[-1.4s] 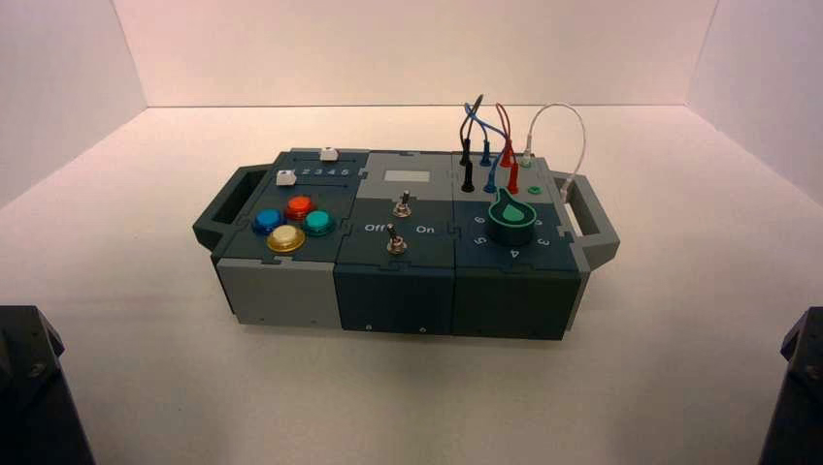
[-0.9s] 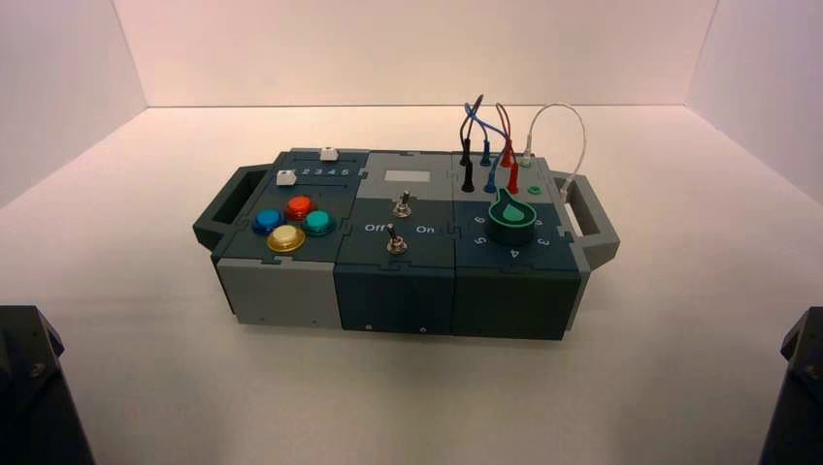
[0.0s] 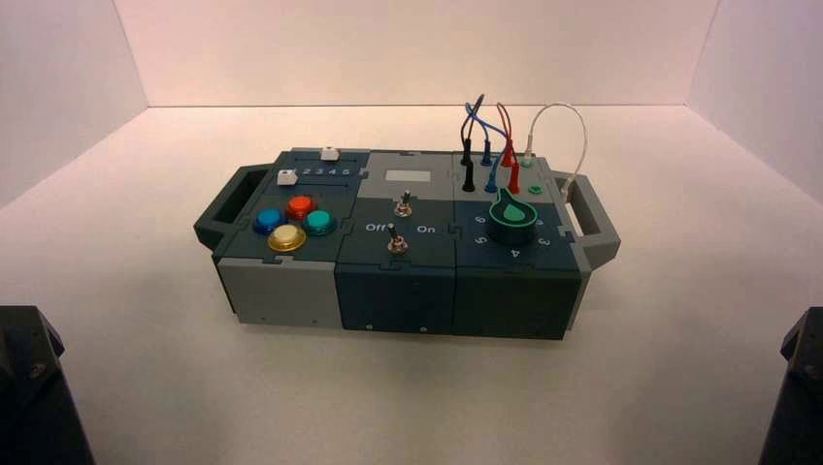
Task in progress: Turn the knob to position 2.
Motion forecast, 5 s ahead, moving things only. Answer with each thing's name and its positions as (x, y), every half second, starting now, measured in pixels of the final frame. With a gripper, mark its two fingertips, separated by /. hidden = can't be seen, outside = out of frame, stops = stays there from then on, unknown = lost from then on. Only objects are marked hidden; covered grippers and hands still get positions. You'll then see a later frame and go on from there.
robot's left gripper: outside (189, 1)/(189, 1) (265, 42)/(265, 42) (299, 73)/(299, 73) (326, 92)/(326, 92) stops
robot's right gripper: outside outside (602, 50)/(602, 50) (528, 112)/(529, 113) (518, 165)/(519, 165) (511, 180)/(511, 180) (496, 174)/(496, 174) (489, 183)/(489, 183) (490, 190)/(490, 190) (496, 199)/(496, 199) (502, 196)/(502, 196)

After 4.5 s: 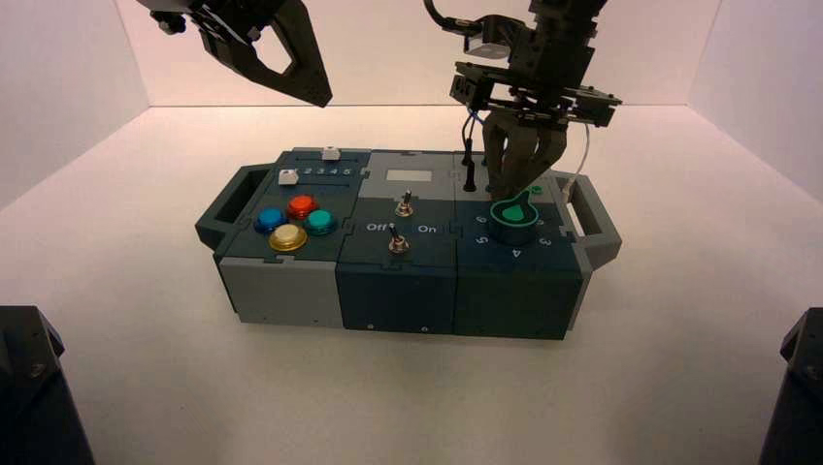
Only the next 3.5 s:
robot's right gripper: (496, 199)/(496, 199) (502, 196)/(502, 196) (509, 196)/(509, 196) (511, 197)/(512, 197) (515, 200)/(515, 200) (520, 205)/(520, 205) (516, 190)/(517, 190) (552, 145)/(553, 145)

